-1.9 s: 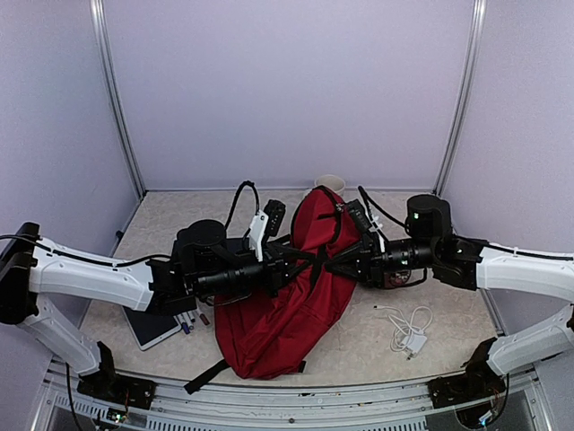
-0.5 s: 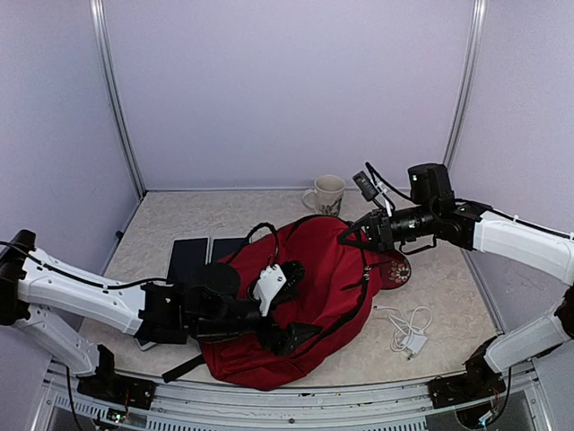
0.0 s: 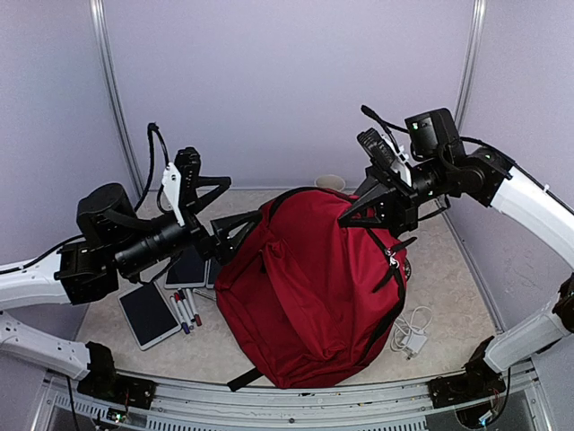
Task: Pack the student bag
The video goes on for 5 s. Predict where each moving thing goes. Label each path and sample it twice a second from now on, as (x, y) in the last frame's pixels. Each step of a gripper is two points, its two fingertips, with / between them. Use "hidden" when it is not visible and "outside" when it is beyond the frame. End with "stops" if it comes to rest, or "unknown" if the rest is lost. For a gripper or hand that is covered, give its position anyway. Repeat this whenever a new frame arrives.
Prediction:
red backpack: (310, 287) (309, 292) (302, 290) (294, 289) (285, 288) (275, 288) (269, 292) (268, 293) (268, 292) (266, 292) (263, 296)
robot's left gripper: (231, 182)/(261, 216) (271, 217)/(283, 239) (282, 233)/(282, 233) (259, 230)/(259, 230) (253, 227)/(253, 227) (248, 227)/(248, 227) (247, 229)/(247, 229) (247, 229)/(247, 229) (215, 207)/(245, 223) (282, 191)/(306, 211) (310, 229)/(323, 250)
robot's right gripper: (339, 220)/(338, 219) (336, 239)/(335, 238) (343, 244)/(342, 242) (365, 226)/(361, 197) (364, 238)/(368, 209) (384, 274)/(384, 249) (367, 281)/(370, 265) (353, 281)/(357, 274) (347, 261)/(347, 260) (323, 254)/(323, 253) (312, 260)/(312, 258)

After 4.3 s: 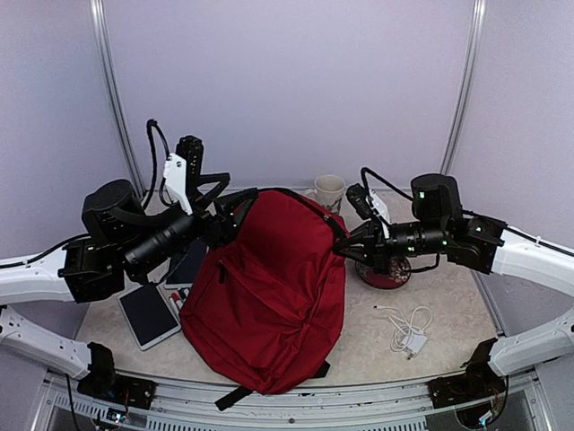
red backpack: (267, 291) (264, 294) (260, 298) (257, 302) (260, 303) (264, 304) (262, 308) (255, 312) stops
robot's left gripper: (232, 176)/(258, 191) (310, 229)/(327, 255) (314, 234)/(320, 242) (311, 229)/(311, 229) (267, 207)/(267, 207) (211, 195)/(211, 195) (218, 208)/(218, 208) (226, 204)/(226, 204) stops
robot's right gripper: (334, 249)/(334, 248) (314, 258)/(314, 257) (312, 261)/(312, 260) (311, 262)/(311, 261) (314, 260)/(315, 259) (322, 258)/(323, 256) (328, 268)/(336, 235) (280, 203)/(291, 177) (287, 229)/(292, 211) (298, 232)/(302, 214) (301, 233)/(306, 219)

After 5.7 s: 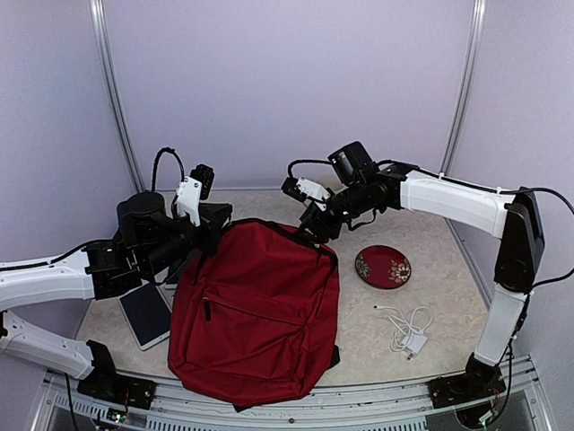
red backpack: (255, 312) (255, 312) (263, 303) (274, 290) (278, 286) (271, 280) (272, 272) (272, 273) (270, 274) (265, 272) (264, 271)
robot's left gripper: (230, 207)/(230, 207) (232, 209)/(232, 209) (212, 214)/(212, 214) (196, 244)/(196, 244) (186, 244)/(209, 243) (217, 144)/(240, 150) (261, 154)/(275, 167) (263, 166)/(283, 188) (271, 183)/(271, 184) (249, 171)/(249, 171) (251, 170)/(251, 170)
robot's right gripper: (296, 237)/(302, 222) (277, 227)/(284, 210) (286, 216)/(286, 216) (330, 195)/(330, 195) (324, 199)/(324, 199) (282, 187)/(282, 186) (275, 167)/(275, 167) (273, 174)/(273, 174) (274, 176)/(274, 171) (339, 174)/(347, 169) (302, 229)/(314, 223)

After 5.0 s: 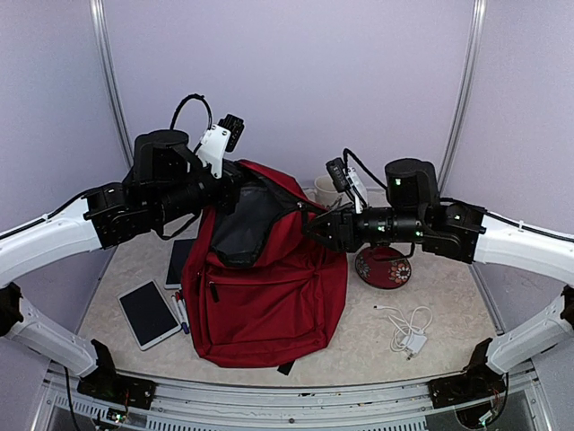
red backpack: (264, 271) (263, 268) (262, 266) (262, 270) (262, 271) (253, 257) (249, 237) (248, 204) (272, 220) (291, 232) (296, 240)
robot's left gripper: (251, 170)/(251, 170) (254, 171)/(254, 171) (235, 168)/(235, 168) (237, 173)/(237, 173) (232, 174)/(232, 174) (225, 159)/(225, 159) (228, 160)/(228, 160) (152, 89)/(152, 89) (170, 195)/(201, 182) (209, 171)/(246, 184) (232, 183)/(261, 205)
robot's right gripper: (303, 229)/(314, 223) (302, 217)/(304, 216) (354, 228)/(355, 228) (343, 271)/(343, 271) (346, 257)/(346, 257) (340, 255)/(354, 248) (310, 286)/(317, 284) (313, 95)/(313, 95) (285, 133)/(285, 133) (300, 177)/(300, 176) (302, 185)/(302, 184)

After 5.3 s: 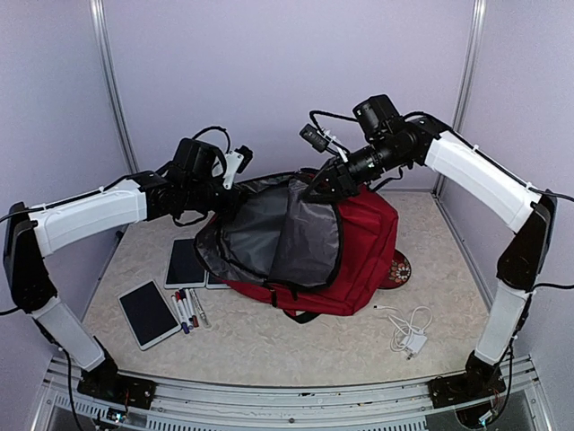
red backpack: (300, 244) (267, 276) (265, 282) (265, 283) (264, 283) (264, 283) (264, 283) (264, 283) (266, 283) stops
white-framed tablet: (149, 314) (149, 314) (149, 314) (149, 314) (149, 314) (149, 314) (160, 327) (178, 349) (187, 358) (193, 365) (197, 366)
robot's left gripper: (246, 198)/(246, 198) (208, 248)/(208, 248) (203, 258)/(227, 247) (143, 249)/(173, 231) (120, 308)/(145, 285) (114, 305)/(134, 280) (127, 291)/(138, 276) (151, 313)/(162, 301) (170, 324)/(193, 309) (160, 357)/(184, 355) (153, 386)/(173, 398)
robot's right gripper: (304, 198)/(306, 193) (298, 239)/(315, 230) (293, 246)/(313, 241) (219, 254)/(240, 243) (164, 304)/(184, 296) (170, 312)/(190, 305) (191, 314)/(212, 303) (211, 307)/(233, 293) (214, 345)/(230, 324) (232, 370)/(247, 347) (237, 365)/(253, 343)

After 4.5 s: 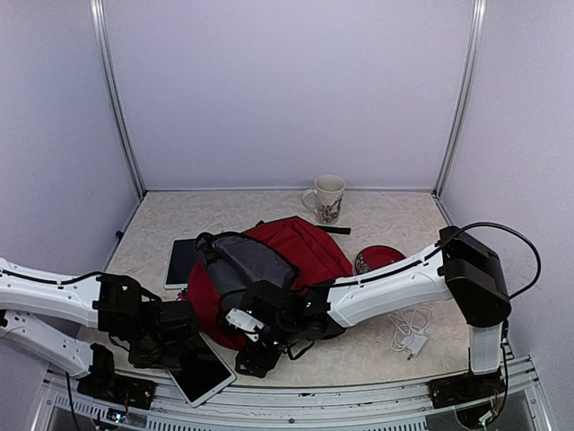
white-framed tablet: (194, 365) (197, 367) (244, 368) (325, 371) (340, 373) (337, 373) (327, 373) (332, 364) (337, 361) (337, 361) (326, 364)
robot's left gripper: (157, 364)/(181, 364) (153, 386)/(173, 398) (180, 377)/(202, 393) (256, 356)/(280, 366) (291, 358)/(314, 371) (290, 369)/(309, 378) (281, 371)/(299, 376) (282, 371)/(299, 375) (292, 377)/(304, 379) (291, 375)/(302, 377) (279, 382)/(288, 383)
robot's right gripper: (238, 370)/(252, 347) (238, 365)/(253, 343) (262, 334)/(281, 320) (294, 317)/(317, 307) (367, 356)/(394, 351) (362, 381)/(387, 382) (352, 366)/(373, 376) (351, 344)/(369, 354) (349, 346)/(372, 353) (360, 350)/(387, 350) (342, 342)/(361, 350)

